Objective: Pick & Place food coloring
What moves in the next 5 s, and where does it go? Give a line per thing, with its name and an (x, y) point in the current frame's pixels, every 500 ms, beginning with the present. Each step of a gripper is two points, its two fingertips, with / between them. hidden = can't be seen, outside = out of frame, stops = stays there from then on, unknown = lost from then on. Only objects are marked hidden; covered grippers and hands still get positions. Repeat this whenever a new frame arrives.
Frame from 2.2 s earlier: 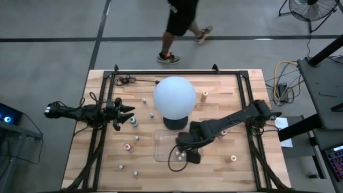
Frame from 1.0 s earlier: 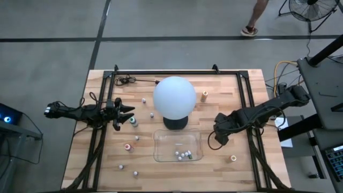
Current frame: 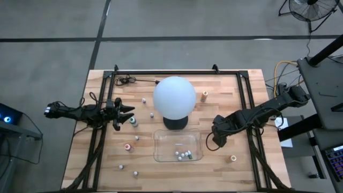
robot's right gripper: (218, 137)/(223, 130) (219, 136)/(222, 132) (223, 134)/(224, 130) (223, 135)/(223, 130) (213, 138)/(213, 133) (200, 143)/(200, 138) (191, 147)/(191, 142) (188, 139)/(190, 135) (184, 137)/(187, 134) stops

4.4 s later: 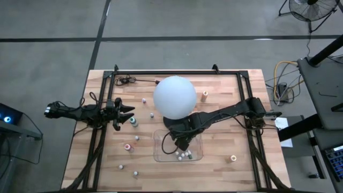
robot's right gripper: (185, 136)/(188, 133) (184, 138)/(186, 134) (186, 139)/(188, 135) (185, 140)/(189, 135) (190, 139)/(193, 132) (216, 148)/(214, 135) (240, 160)/(233, 146) (242, 167)/(235, 153) (235, 169)/(231, 156) (232, 165)/(231, 152) (229, 165)/(228, 152)

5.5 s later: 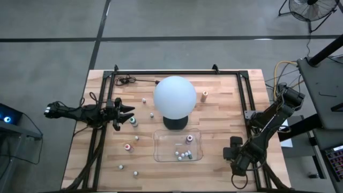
robot's right gripper: (230, 164)/(230, 154) (231, 163)/(230, 158) (232, 164)/(231, 158) (220, 170)/(219, 163) (188, 165)/(189, 159) (176, 151)/(178, 146) (176, 145)/(179, 141) (177, 143)/(179, 139) (178, 142)/(180, 138) stops

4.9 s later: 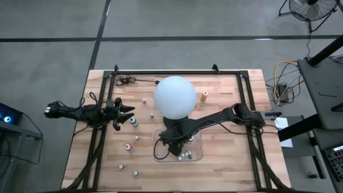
robot's right gripper: (178, 143)/(182, 137) (181, 140)/(185, 134) (185, 136)/(190, 127) (209, 127)/(215, 117) (221, 120)/(225, 110) (219, 104)/(222, 94) (215, 89)/(217, 80) (207, 92)/(208, 84) (204, 98)/(204, 91) stops

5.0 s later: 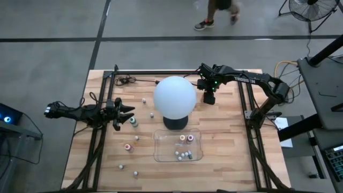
yellow food coloring bottle: (204, 96) (207, 94) (222, 108) hidden hidden hidden hidden hidden hidden hidden hidden
robot's right gripper: (203, 97)/(204, 93) (207, 94)/(207, 91) (222, 107)/(222, 103) (228, 128)/(228, 124) (223, 144)/(223, 139) (204, 157)/(204, 152) (186, 158)/(187, 154) (177, 149)/(177, 144) (173, 143)/(173, 139) (173, 142)/(174, 137) (174, 142)/(174, 136)

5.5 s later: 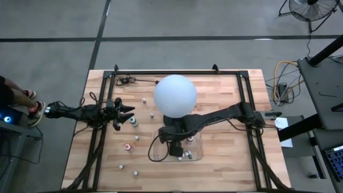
robot's right gripper: (171, 143)/(172, 134) (174, 152)/(174, 140) (182, 167)/(180, 153) (198, 170)/(194, 156) (208, 150)/(206, 137) (209, 127)/(210, 116) (212, 114)/(215, 105) (215, 109)/(217, 102) (218, 105)/(220, 99) stops

